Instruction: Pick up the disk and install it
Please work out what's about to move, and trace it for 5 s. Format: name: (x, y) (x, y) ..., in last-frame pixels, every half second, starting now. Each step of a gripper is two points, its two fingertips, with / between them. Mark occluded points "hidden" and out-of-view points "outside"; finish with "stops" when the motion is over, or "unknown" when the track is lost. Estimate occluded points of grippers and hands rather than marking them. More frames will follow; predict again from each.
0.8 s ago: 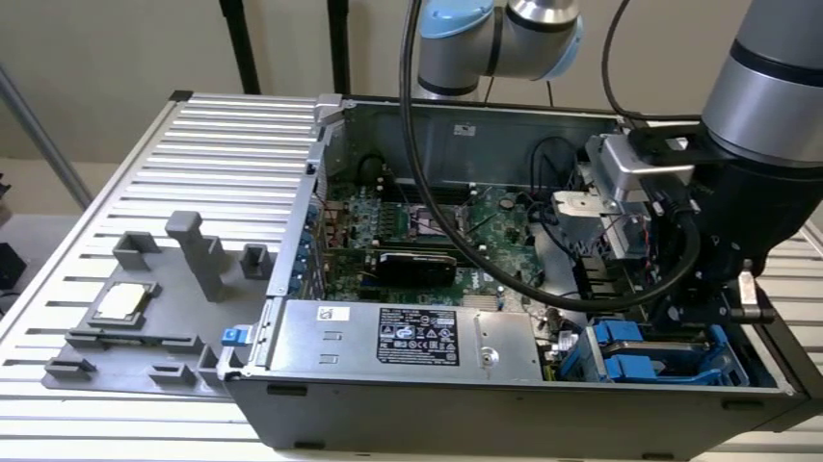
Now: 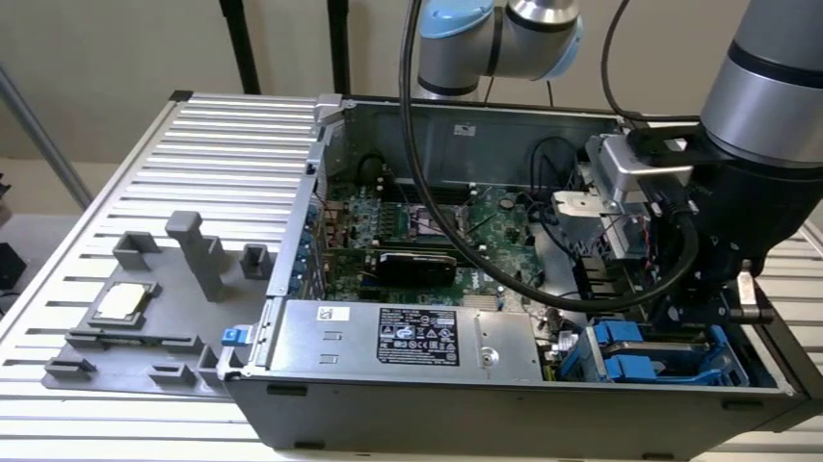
gripper: (662, 319)/(662, 319) (662, 318)/(662, 318) (663, 317)/(663, 317) (663, 317)/(663, 317) (662, 317)/(662, 317) (661, 317)/(661, 317) (661, 318)/(661, 318) (659, 319)/(659, 319) (658, 320)/(658, 320) (645, 274)/(685, 356) (646, 271)/(686, 353)

